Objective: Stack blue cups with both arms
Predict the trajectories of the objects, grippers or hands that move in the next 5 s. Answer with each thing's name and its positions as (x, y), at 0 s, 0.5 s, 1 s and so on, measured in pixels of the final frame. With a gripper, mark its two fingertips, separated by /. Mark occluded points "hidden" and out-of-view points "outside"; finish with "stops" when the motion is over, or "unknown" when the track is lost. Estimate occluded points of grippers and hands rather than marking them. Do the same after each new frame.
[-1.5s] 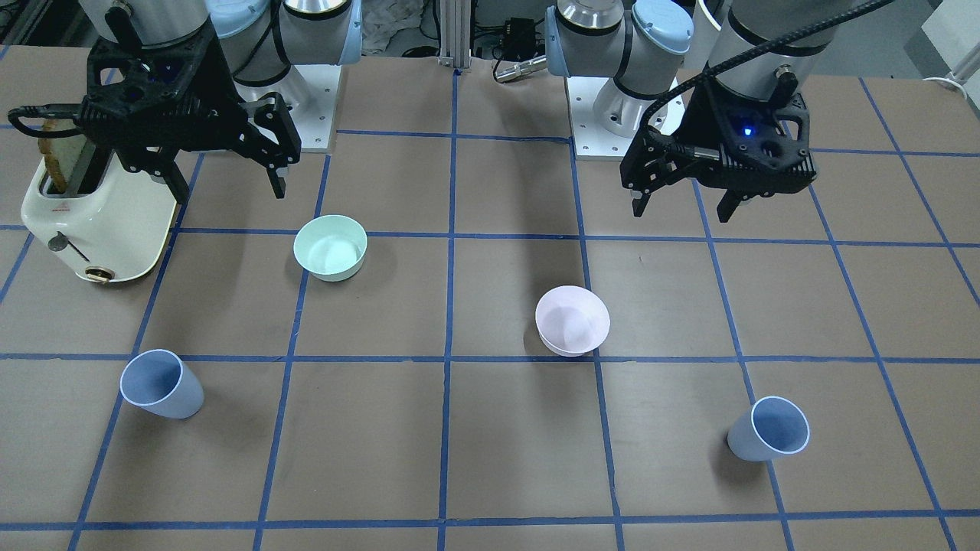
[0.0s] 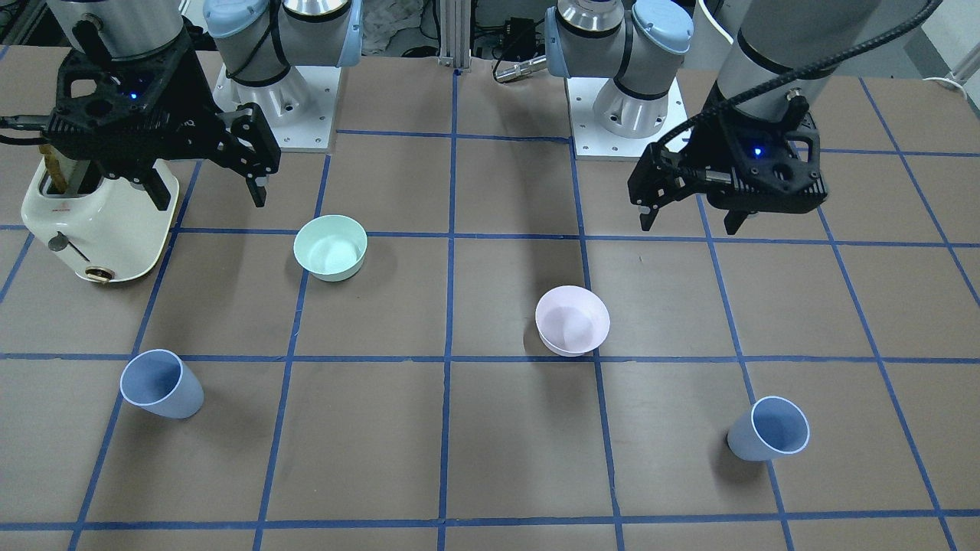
blue cup: (162, 384) (162, 384) (162, 384) (162, 384) (162, 384) (162, 384) (163, 383) (167, 379) (172, 374) (232, 357) (323, 334)
blue cup: (767, 429) (767, 429) (767, 429) (767, 429) (764, 429) (726, 426) (600, 415) (535, 396) (470, 377) (444, 370) (440, 369)
robot's left gripper: (723, 230)/(646, 227) (766, 322)/(695, 325) (784, 416)/(718, 415) (775, 429)/(718, 426) (763, 429)/(737, 428) (713, 420)/(710, 420) (563, 404)/(560, 404) (430, 363)/(427, 363) (430, 363)/(421, 363) (473, 335)/(420, 337) (565, 232)/(489, 232)
robot's right gripper: (260, 204)/(173, 207) (252, 230)/(166, 232) (186, 307)/(104, 307) (161, 380)/(85, 381) (156, 386)/(85, 390) (162, 374)/(95, 377) (161, 375)/(114, 378) (141, 379)/(137, 379) (136, 373)/(132, 373) (167, 360)/(164, 361) (281, 330)/(278, 329)

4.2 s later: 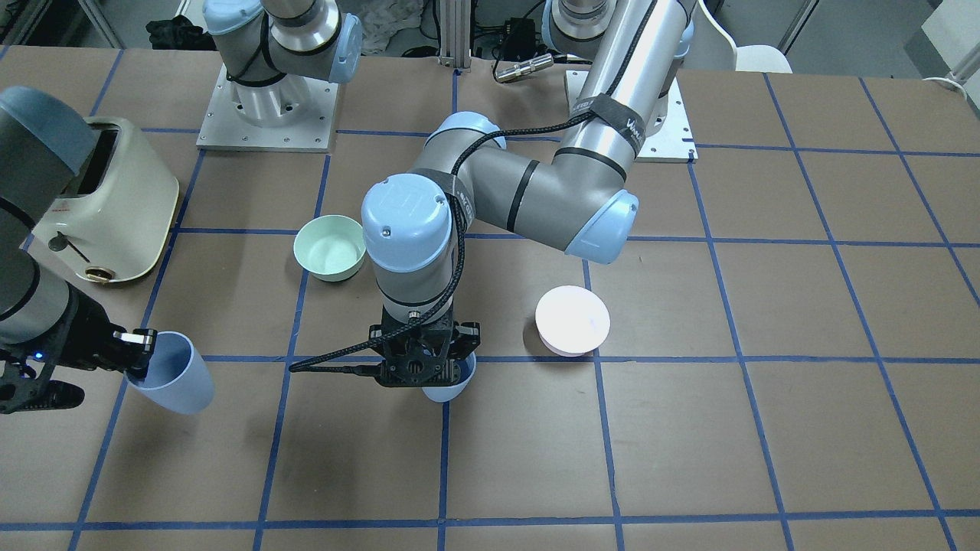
blue cup: (173, 372) (264, 349) (355, 325) (413, 321) (435, 336) (439, 340) (437, 345) (435, 354) stops
robot's left gripper: (438, 364)/(421, 365) (500, 299)/(432, 301) (603, 211)/(527, 212) (654, 201)/(580, 204) (663, 201)/(589, 205) stops
robot's right gripper: (145, 370)/(141, 370) (195, 355)/(192, 355) (325, 314)/(321, 314) (396, 312)/(393, 311) (413, 323)/(409, 323) (413, 328)/(410, 327) (413, 331)/(410, 331) (424, 335)/(397, 331) (419, 334)/(344, 329) (311, 255)/(223, 267) (300, 202)/(216, 215)

